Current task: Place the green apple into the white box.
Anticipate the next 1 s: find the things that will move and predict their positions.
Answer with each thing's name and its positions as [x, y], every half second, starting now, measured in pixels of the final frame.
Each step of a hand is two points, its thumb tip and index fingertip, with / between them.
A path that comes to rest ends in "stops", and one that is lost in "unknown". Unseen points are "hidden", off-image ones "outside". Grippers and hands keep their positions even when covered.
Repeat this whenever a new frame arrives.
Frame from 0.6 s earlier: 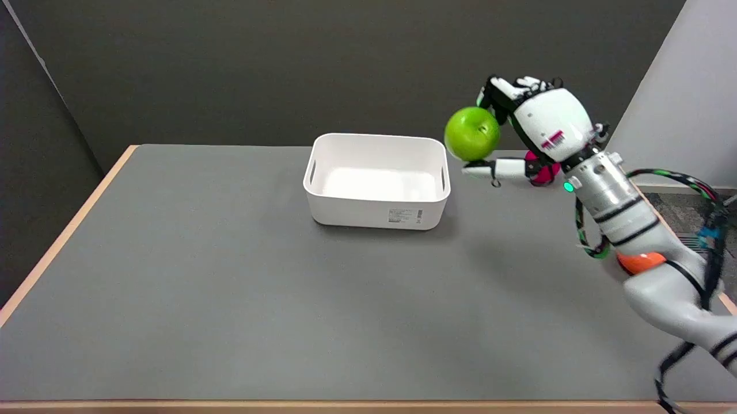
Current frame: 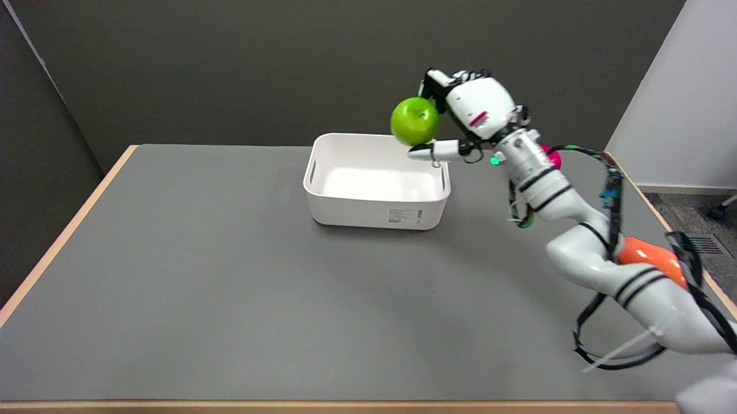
green apple: [415, 121] [386, 141] [376, 136]
five-fingered robot hand: [410, 152]/[423, 98] [382, 169]/[394, 121] [377, 161]/[377, 109]

